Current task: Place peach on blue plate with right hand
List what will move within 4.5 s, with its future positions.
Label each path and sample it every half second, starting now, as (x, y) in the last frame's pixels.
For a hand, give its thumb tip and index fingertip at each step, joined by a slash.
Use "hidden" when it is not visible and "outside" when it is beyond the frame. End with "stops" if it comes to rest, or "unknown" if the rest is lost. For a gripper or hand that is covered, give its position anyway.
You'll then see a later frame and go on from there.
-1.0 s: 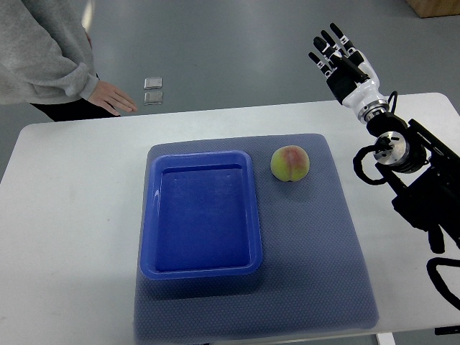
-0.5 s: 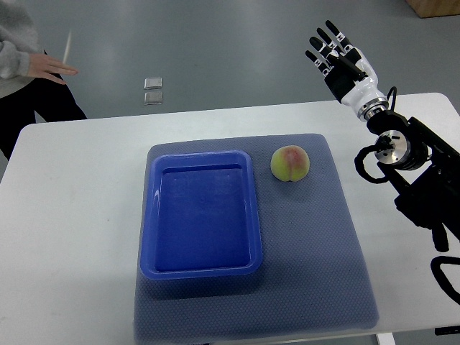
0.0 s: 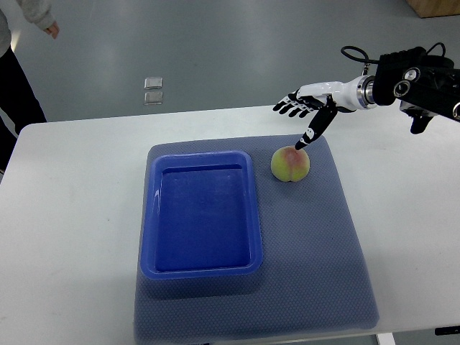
yellow-red peach: (290, 163) (290, 163) (291, 165) (277, 159) (253, 148) (233, 143) (225, 164) (218, 186) (214, 194) (213, 194)
black and white robot hand: (298, 147)/(275, 109) (294, 170)/(266, 136) (294, 179)/(272, 150) (281, 175)/(261, 147) (260, 164)/(236, 136) (242, 153)/(215, 124) (235, 141)/(210, 107) (228, 129)/(204, 90) (283, 72)/(282, 40) (347, 36)/(364, 19)

